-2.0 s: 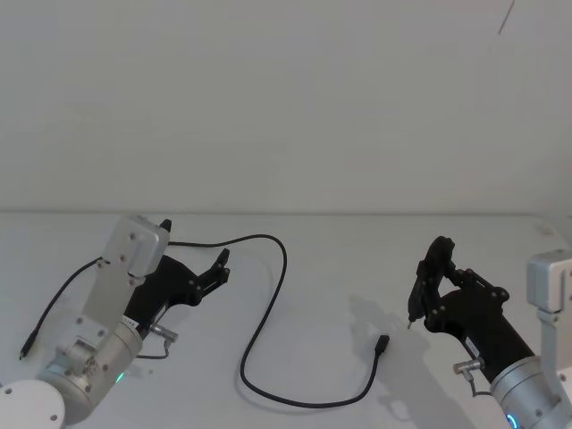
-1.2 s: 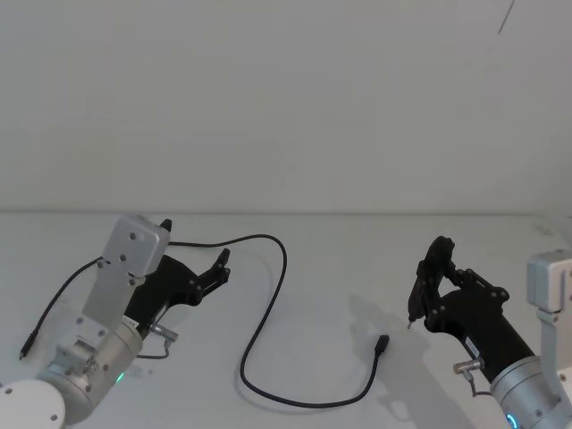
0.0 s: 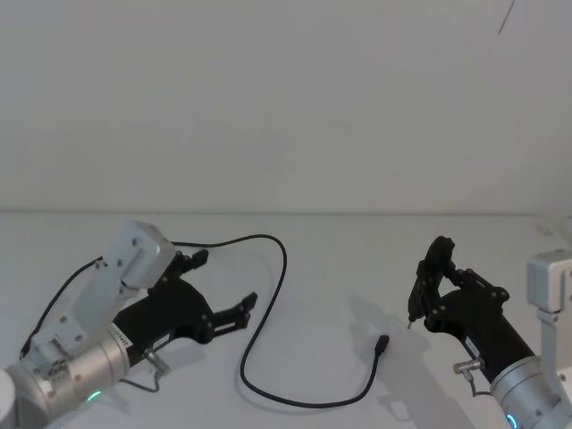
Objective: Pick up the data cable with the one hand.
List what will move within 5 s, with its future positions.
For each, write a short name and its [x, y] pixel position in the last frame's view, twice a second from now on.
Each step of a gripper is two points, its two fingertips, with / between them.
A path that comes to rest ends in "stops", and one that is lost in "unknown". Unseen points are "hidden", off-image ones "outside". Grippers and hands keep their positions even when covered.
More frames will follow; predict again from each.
black data cable: [222, 308] [222, 308] [222, 308] [222, 308] [222, 307] [222, 305] [221, 303] [215, 299] [212, 300] [213, 300] [211, 292]
black electric screwdriver: [430, 278] [430, 278] [430, 278] [430, 278] [430, 276] [430, 274] [430, 273] [430, 273] [431, 277] [444, 260] [466, 235]
robot's left gripper: [209, 249]/[256, 293] [236, 291]/[271, 348] [271, 345]/[292, 414] [293, 364]/outside [313, 361]/[337, 426] [318, 366]/[346, 426] [323, 373]/[345, 416] [329, 386]/[337, 403] [329, 392]/[332, 397] [331, 388]/[333, 392] [327, 365]/[329, 370]
robot's right gripper: [424, 261]/[442, 257] [424, 261]/[442, 257] [424, 261]/[442, 257] [424, 261]/[442, 257] [424, 261]/[442, 257] [424, 261]/[442, 257] [424, 261]/[442, 257] [424, 261]/[442, 257] [424, 261]/[442, 257] [439, 243]/[456, 239] [462, 218]/[477, 212]

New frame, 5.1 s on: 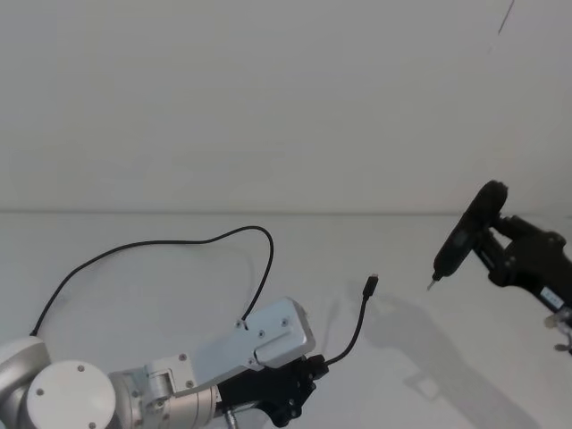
black electric screwdriver: [470, 230] [479, 197] [458, 188] [420, 203] [397, 212] [391, 214] [397, 217] [403, 214] [413, 204] stops
robot's right gripper: [467, 211]/[482, 205] [483, 174]/[497, 166] [456, 170]/[470, 160] [414, 189]/[426, 178] [391, 199]/[404, 186] [385, 201]/[398, 189] [389, 205]/[402, 193] [395, 204]/[408, 193] [407, 194]/[420, 182] stops

